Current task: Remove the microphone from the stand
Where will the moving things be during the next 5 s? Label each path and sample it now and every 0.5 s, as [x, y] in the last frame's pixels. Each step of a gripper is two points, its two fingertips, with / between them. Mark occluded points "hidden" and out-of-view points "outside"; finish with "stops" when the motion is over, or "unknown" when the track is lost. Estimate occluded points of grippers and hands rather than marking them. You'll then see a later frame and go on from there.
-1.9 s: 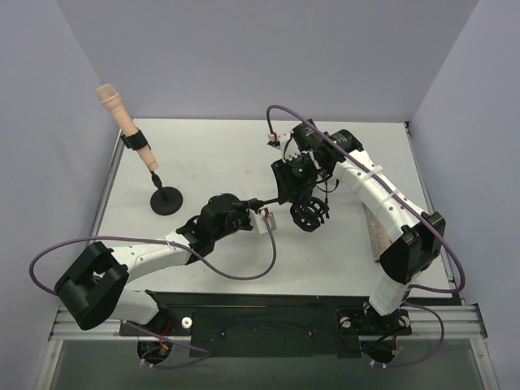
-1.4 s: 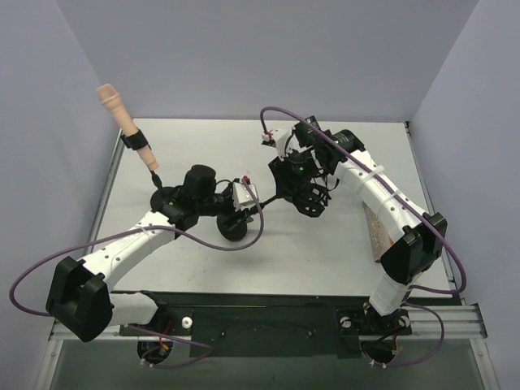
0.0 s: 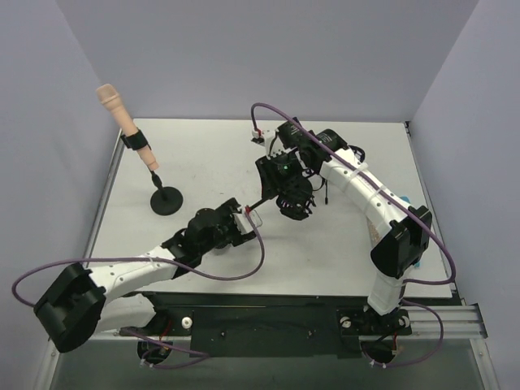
black round-base stand with shock mount: [263, 213] [263, 220] [266, 219] [266, 212] [266, 219] [265, 220] [265, 212] [266, 220] [270, 220] [291, 207] [312, 209]
robot's left gripper: [239, 205]/[251, 225] [237, 211]/[246, 230] [251, 226]/[254, 233] [242, 211]/[252, 225] [247, 206]/[254, 224] [258, 223]/[260, 228] [247, 207]/[257, 220] [245, 203]/[253, 220] [259, 222]/[259, 225] [258, 201]/[271, 219] [242, 199]/[255, 215]
robot's right gripper: [264, 198]/[270, 195] [270, 211]/[271, 203] [272, 210]/[273, 201] [267, 197]/[273, 193] [277, 213]/[279, 206] [275, 213]/[276, 205] [269, 198]/[275, 194] [279, 214]/[281, 206] [279, 213]/[281, 205] [291, 194]/[298, 189] [319, 197]/[325, 190]

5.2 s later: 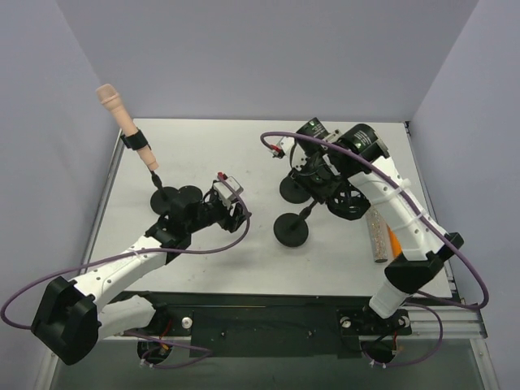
black round-base stand with shock mount: [321, 210] [300, 205] [298, 205] [298, 205] [299, 205] [296, 203] [294, 204] [293, 203] [293, 204] [276, 182] [272, 166]
robot's left gripper: [239, 199]/[252, 214] [235, 199]/[247, 213] [237, 200]/[249, 214] [260, 192]/[270, 209] [283, 180]/[291, 200] [284, 183]/[291, 203] [280, 193]/[286, 212] [277, 190]/[288, 210] [286, 191]/[291, 198] [263, 172]/[269, 178] [261, 148]/[274, 160]
robot's right gripper: [315, 198]/[321, 191] [290, 188]/[295, 181] [282, 200]/[290, 186] [292, 180]/[309, 161] [304, 182]/[314, 171] [303, 185]/[312, 175] [301, 191]/[309, 182] [299, 187]/[314, 172] [324, 174]/[343, 159] [332, 174]/[351, 159] [335, 174]/[354, 158]

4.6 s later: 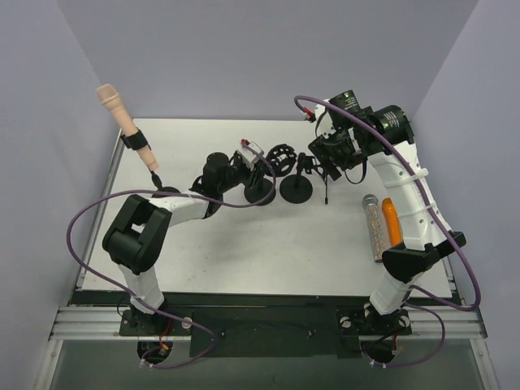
beige microphone: [127, 127] [127, 127] [127, 127] [127, 127] [130, 127] [158, 135] [198, 148] [235, 160] [240, 162] [247, 162] [246, 157]
black microphone stand with clip: [155, 175] [155, 175] [155, 175] [155, 175] [157, 175] [181, 181] [213, 193] [238, 207] [240, 209] [242, 207] [243, 204]
black round-base stand with shock mount: [270, 174] [273, 163] stops
robot's left gripper: [262, 163]/[268, 168] [256, 147]/[272, 161] [199, 138]/[226, 154] [103, 132]/[137, 126] [118, 121]/[137, 114] [150, 121]/[161, 120] [225, 141]/[229, 146] [241, 141]/[251, 155] [223, 156]/[238, 180] [240, 172]/[247, 187] [247, 164]/[252, 188]
robot's right gripper: [334, 173]/[353, 158] [335, 172]/[354, 156] [325, 165]/[344, 150] [303, 159]/[321, 144] [300, 168]/[317, 154] [307, 171]/[323, 156] [311, 172]/[326, 157] [315, 172]/[331, 157] [318, 171]/[334, 156] [321, 169]/[338, 156] [306, 186]/[321, 167]

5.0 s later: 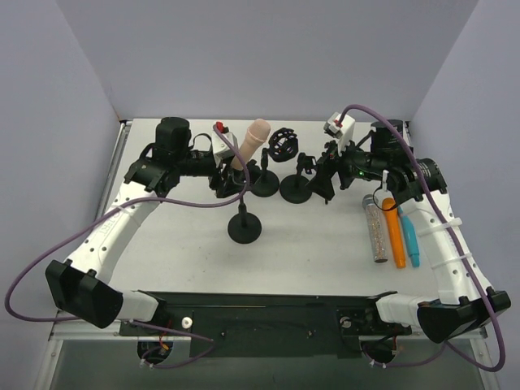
robot's left gripper: [246, 163]/[251, 188] [248, 135]/[260, 159] [259, 144]/[263, 157] [260, 158]/[261, 172] [259, 157]/[259, 171] [260, 155]/[261, 168] [261, 153]/[261, 167] [261, 153]/[261, 167] [261, 153]/[261, 167] [261, 153]/[262, 166] [262, 148]/[263, 161]
robot's right gripper: [306, 186]/[320, 168] [300, 189]/[311, 170] [283, 188]/[290, 167] [259, 194]/[263, 168] [253, 193]/[254, 168] [246, 187]/[247, 173] [246, 188]/[247, 171] [252, 194]/[256, 175] [248, 191]/[251, 172] stops

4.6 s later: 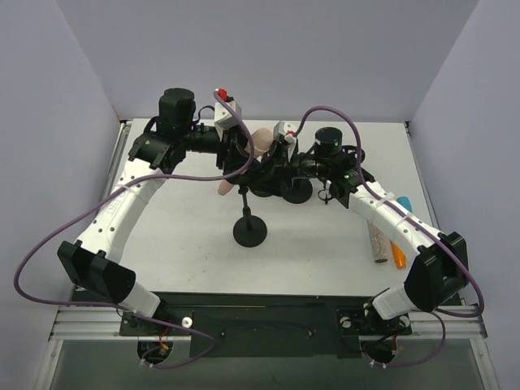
beige microphone: [245, 161] [246, 161] [247, 160] [247, 160] [248, 156] [250, 155] [248, 157] [250, 132] [230, 120] [217, 129] [203, 138]
black microphone stand with clip: [247, 206] [249, 207] [251, 208] [253, 208] [253, 205] [254, 206] [254, 208] [253, 209] [258, 217] [259, 222] [259, 223]
robot's left gripper: [261, 151]/[262, 164] [262, 149]/[263, 162] [262, 149]/[262, 162] [262, 151]/[262, 164] [262, 149]/[262, 162] [263, 146]/[263, 159] [262, 147]/[262, 160] [265, 127]/[265, 142] [247, 105]/[250, 124] [226, 114]/[235, 125] [204, 119]/[216, 120]
robot's right gripper: [251, 187]/[253, 176] [253, 193]/[254, 178] [249, 186]/[251, 170] [252, 189]/[252, 174] [253, 188]/[254, 174] [254, 185]/[254, 172] [253, 186]/[253, 173] [254, 188]/[255, 179] [258, 203]/[261, 187] [254, 178]/[261, 156] [248, 154]/[260, 136]

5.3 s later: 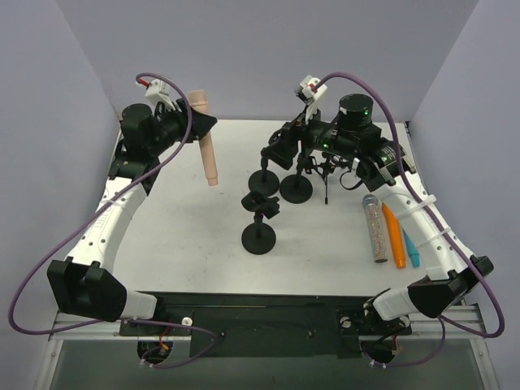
beige microphone: [204, 136] [212, 134] [214, 128] [206, 120] [213, 122] [235, 119] [354, 125] [422, 186] hidden hidden [424, 227]
robot's left gripper: [206, 119]/[215, 118] [230, 115]/[238, 116] [223, 105]/[233, 105] [204, 100]/[215, 96] [210, 104]/[220, 99] [218, 107]/[235, 104] [217, 113]/[237, 124] [212, 116]/[233, 126] [209, 120]/[230, 131] stops
robot's right gripper: [261, 153]/[277, 135] [228, 149]/[244, 140] [218, 147]/[230, 139] [209, 143]/[219, 134] [207, 142]/[218, 134] [217, 140]/[221, 137] [350, 115]/[357, 113] [414, 211]/[422, 210] [424, 222]/[431, 222] [420, 233]/[427, 232] [411, 247]/[423, 245]

